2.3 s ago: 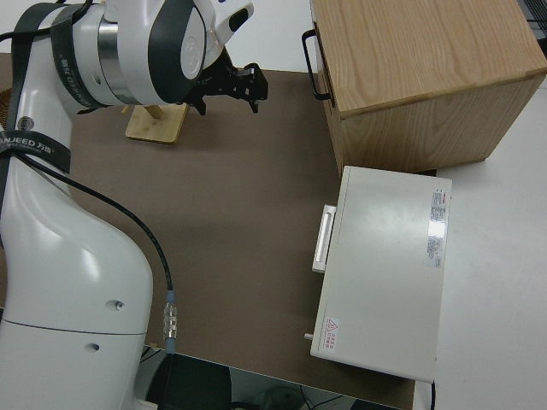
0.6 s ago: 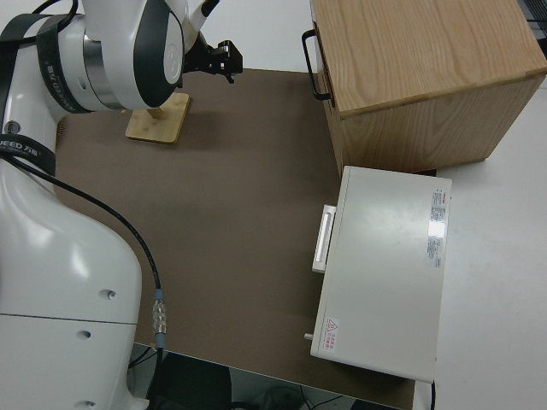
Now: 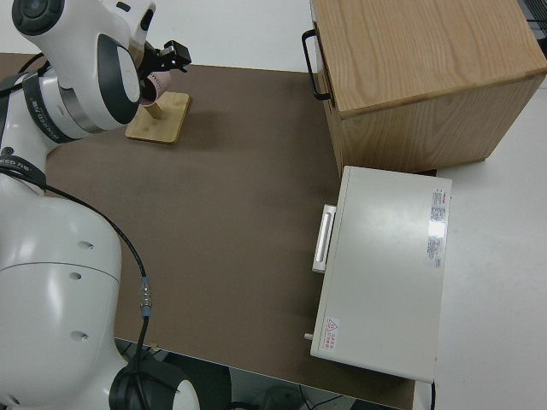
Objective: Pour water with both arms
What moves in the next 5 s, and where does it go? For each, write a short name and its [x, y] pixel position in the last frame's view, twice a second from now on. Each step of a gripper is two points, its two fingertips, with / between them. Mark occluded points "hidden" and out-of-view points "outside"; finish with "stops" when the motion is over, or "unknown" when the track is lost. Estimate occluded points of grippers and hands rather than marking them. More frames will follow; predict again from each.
black two-finger gripper: [143, 86]/[185, 72] [138, 89]/[174, 66] [135, 93]/[164, 63] [135, 97]/[159, 66] [138, 98]/[160, 67] [141, 97]/[160, 69] [143, 94]/[159, 72] [146, 89]/[158, 74] [149, 85]/[157, 75] [152, 81]/[156, 75] [152, 81]/[156, 75]

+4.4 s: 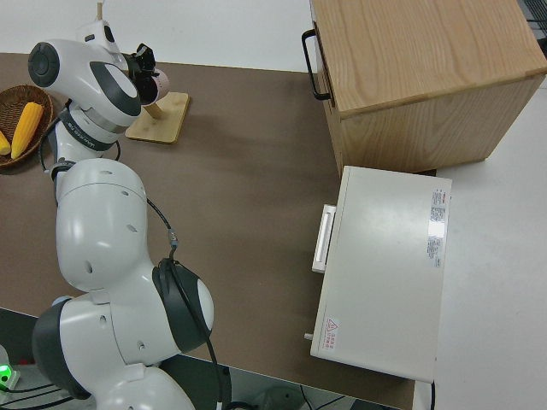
pink mug: [149, 85] [149, 85] [149, 84] [149, 84] [151, 83] [154, 80] [168, 79] [183, 79] [195, 80] [189, 94] [180, 106]
black two-finger gripper: [152, 81]/[156, 75] [152, 81]/[156, 75] [152, 81]/[157, 75] [153, 80]/[158, 74] [155, 79]/[159, 73] [159, 75]/[163, 69] [174, 74]/[178, 68] [190, 73]/[195, 67] [203, 75]/[208, 69] [200, 91]/[206, 88] [192, 106]/[200, 106]

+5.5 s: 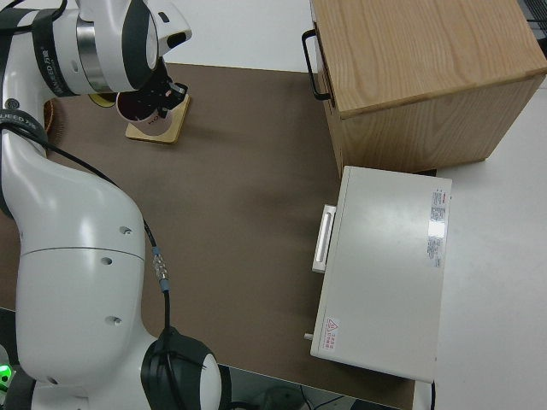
pink mug: [145, 111] [84, 120] [52, 130] [36, 141] [42, 153] [49, 166] [53, 174] stops
black two-finger gripper: [156, 114]/[164, 117] [91, 127]/[97, 131] [57, 138]/[62, 143] [40, 149]/[43, 154] [47, 161]/[50, 167] [53, 174]/[57, 179] [56, 178]/[62, 188] [59, 167]/[72, 186] [87, 151]/[110, 157] [115, 134]/[148, 128] [143, 123]/[184, 111]

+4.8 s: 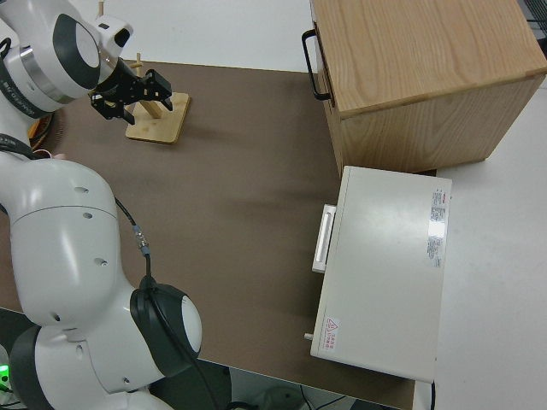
black two-finger gripper: [132, 124]/[171, 110] [159, 121]/[202, 112] [186, 119]/[234, 113] [210, 116]/[263, 115] [207, 118]/[260, 117] [203, 121]/[256, 119] stops

